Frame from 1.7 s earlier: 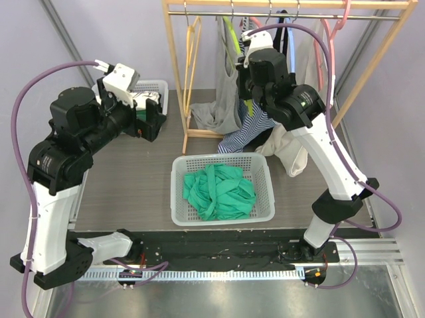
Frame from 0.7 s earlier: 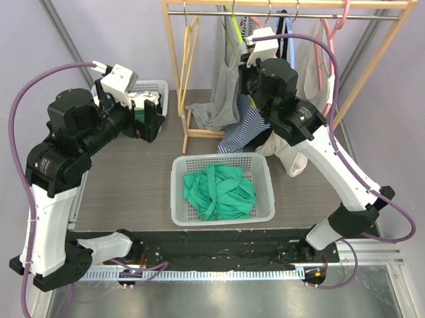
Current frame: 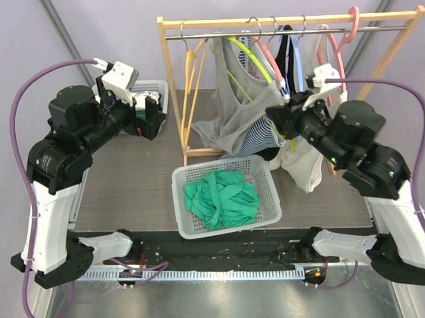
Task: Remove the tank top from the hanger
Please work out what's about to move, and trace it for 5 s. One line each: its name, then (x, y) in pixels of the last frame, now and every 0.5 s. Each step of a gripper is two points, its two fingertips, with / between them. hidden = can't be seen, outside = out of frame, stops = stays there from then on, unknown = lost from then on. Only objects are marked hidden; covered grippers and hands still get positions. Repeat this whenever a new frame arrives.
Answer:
gray tank top: (236, 101) (249, 106) (261, 108) (268, 95) (271, 90) (280, 92) (288, 101) (259, 142) (227, 180) (223, 185) (219, 186)
lime green hanger: (256, 78) (268, 82) (280, 84) (288, 70) (293, 65) (318, 66) (337, 72) (287, 112) (237, 153) (232, 161) (224, 161)
wooden clothes rack: (283, 77) (286, 79) (290, 79) (291, 71) (291, 68) stops
robot's left gripper: (136, 100)/(165, 114) (149, 100)/(176, 113) (158, 93)/(183, 105) (160, 78)/(183, 87) (159, 88)/(181, 97) (136, 80)/(165, 91) (131, 80)/(161, 96) (129, 82)/(155, 113) (160, 111)/(170, 150) (178, 120)/(181, 152) (184, 131)/(182, 159)
robot's right gripper: (269, 108)/(272, 107) (268, 112)/(271, 111) (308, 119)/(311, 117) (308, 97)/(312, 96) (311, 95)/(314, 94) (341, 105)/(343, 103) (370, 128)/(371, 125) (310, 152)/(311, 149) (273, 171)/(274, 168) (267, 176)/(268, 172) (258, 173)/(259, 170)

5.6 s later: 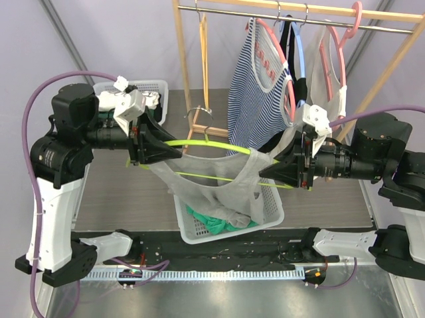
gray tank top: (218, 185) (214, 176) (209, 167) (204, 167) (201, 176) (203, 183) (209, 181) (215, 180) (216, 183) (214, 185) (211, 182)
lime green hanger: (214, 161) (211, 147) (211, 134) (202, 134) (199, 151) (204, 162) (210, 154) (215, 146) (216, 151) (212, 156) (209, 153)
robot's left gripper: (182, 146)/(182, 153) (182, 138)/(182, 141) (177, 119)/(179, 122) (169, 120)/(171, 122) (164, 134)/(165, 137) (160, 120)/(162, 123) (155, 108)/(172, 145) (177, 119)/(181, 155) (185, 127)/(188, 149) (193, 137)/(194, 146) (192, 141)/(192, 144)
robot's right gripper: (259, 170)/(260, 167) (260, 155)/(272, 139) (283, 147)/(298, 133) (256, 136)/(270, 123) (240, 162)/(245, 149) (237, 176)/(243, 161) (247, 163)/(248, 160) (255, 158)/(256, 155) (258, 165)/(259, 161) (255, 167)/(256, 164) (257, 161)/(259, 156)

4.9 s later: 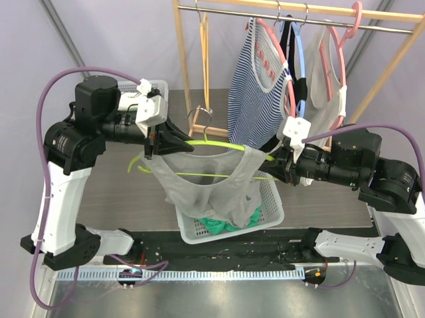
gray tank top: (212, 185) (208, 172) (206, 167) (207, 168) (207, 169) (211, 170) (220, 169) (225, 169) (221, 174) (215, 182) (212, 187)
lime green hanger: (210, 158) (206, 139) (201, 129) (201, 130) (200, 132) (199, 134) (198, 137) (198, 139) (202, 136) (210, 135) (214, 140)
robot's left gripper: (193, 143)/(193, 146) (186, 121)/(186, 124) (184, 116)/(185, 119) (183, 118)/(184, 121) (184, 120)/(185, 123) (184, 121)/(184, 124) (184, 125)/(184, 128) (182, 127)/(182, 130) (180, 121)/(181, 124) (192, 120)/(192, 122) (204, 130)/(204, 133)
robot's right gripper: (257, 164)/(259, 160) (279, 146)/(293, 132) (247, 149)/(256, 137) (236, 141)/(246, 132) (235, 142)/(246, 133) (238, 136)/(238, 136) (273, 129)/(273, 129) (295, 135)/(295, 135) (286, 151)/(286, 151) (278, 160)/(291, 151) (274, 152)/(287, 135)

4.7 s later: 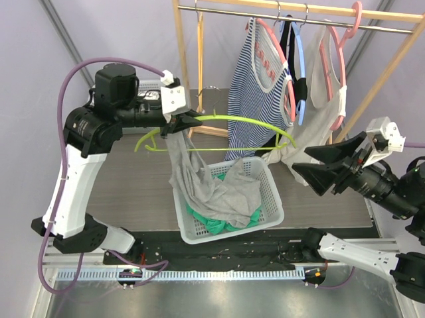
gray tank top: (212, 186) (212, 188) (212, 189) (212, 190) (215, 187) (216, 185) (216, 182) (216, 177) (216, 175) (218, 185) (220, 194)
lime green hanger: (215, 134) (214, 146) (213, 155) (214, 159) (228, 152) (237, 146) (244, 143) (258, 144) (270, 143) (277, 135) (283, 125)
robot's left gripper: (202, 120)/(203, 123) (203, 136)/(203, 139) (201, 138)/(201, 142) (202, 132)/(202, 142) (176, 115)/(188, 148) (180, 129)/(187, 140) (191, 127)/(193, 130) (189, 119)/(189, 119) (178, 113)/(179, 113) (198, 140)/(204, 160) (188, 109)/(196, 145)
robot's right gripper: (290, 162)/(302, 147) (253, 157)/(264, 141) (261, 161)/(263, 157) (263, 162)/(264, 159) (274, 156)/(277, 153) (280, 152)/(282, 149) (280, 151)/(283, 148) (285, 150)/(287, 147) (319, 160)/(322, 157) (341, 159)/(344, 157) (324, 146)/(327, 144)

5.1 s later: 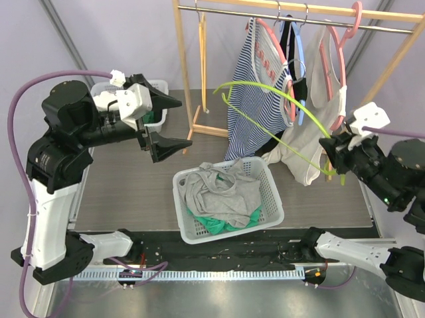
lime green hanger: (283, 119) (265, 81) (241, 65) (240, 56) (236, 52) (227, 56) (233, 54) (240, 49) (241, 47) (242, 51) (244, 59)
robot's left gripper: (184, 104)/(194, 140) (176, 129)/(191, 154) (170, 128)/(186, 155) (167, 129)/(183, 156) (166, 129)/(183, 156) (166, 128)/(183, 156) (165, 130)/(182, 157) stops
robot's right gripper: (320, 138)/(324, 136) (296, 99)/(300, 97) (266, 87)/(269, 85) (262, 75)/(266, 74) (254, 72)/(257, 70) (247, 72)/(251, 70) (254, 70)/(258, 69) (268, 70)/(272, 69) (263, 67)/(266, 66) (263, 68)/(267, 67) (262, 74)/(266, 73)

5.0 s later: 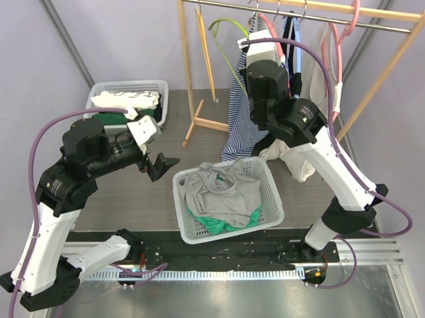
lime green hanger: (244, 60) (250, 70) (263, 103) (248, 152) (226, 154) (218, 157) (203, 153) (191, 153) stops
robot's left gripper: (163, 130)/(180, 159) (165, 129)/(181, 157) (178, 117)/(191, 148) (184, 103)/(194, 140) (201, 114)/(206, 144) (198, 137)/(199, 140) (186, 126)/(186, 129) (171, 134)/(172, 137) (167, 126)/(168, 128) stops
robot's right gripper: (262, 74)/(266, 73) (266, 81)/(270, 80) (301, 122)/(305, 121) (286, 158)/(288, 156) (273, 154)/(275, 151) (265, 154)/(267, 151) (255, 163)/(263, 148) (264, 169)/(269, 153) (251, 168)/(257, 152) (247, 165)/(254, 150) (240, 172)/(246, 160)

